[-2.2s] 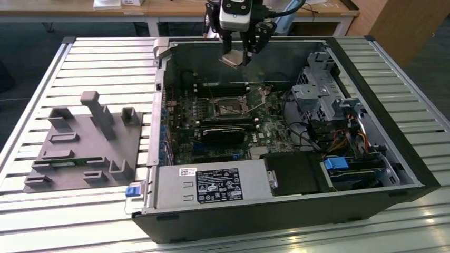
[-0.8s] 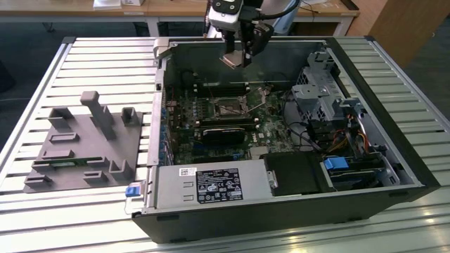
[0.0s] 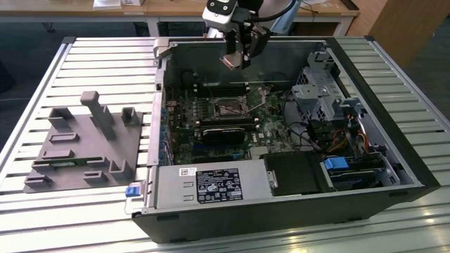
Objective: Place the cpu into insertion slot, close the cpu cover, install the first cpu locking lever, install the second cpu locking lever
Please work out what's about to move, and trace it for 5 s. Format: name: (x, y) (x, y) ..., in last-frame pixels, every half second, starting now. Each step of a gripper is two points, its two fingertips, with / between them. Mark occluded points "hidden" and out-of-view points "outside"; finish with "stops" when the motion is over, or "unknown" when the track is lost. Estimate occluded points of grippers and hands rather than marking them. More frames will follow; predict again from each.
square silver CPU: (233, 60) (233, 61) (232, 62) (232, 63) (231, 64) (231, 65) (231, 66) (231, 66) stops
gripper: (246, 84)/(233, 72) (244, 85)/(232, 73) (244, 86)/(232, 73) (243, 87)/(232, 74) (243, 88)/(232, 75) (243, 89)/(232, 76) (243, 90)/(232, 77) stops

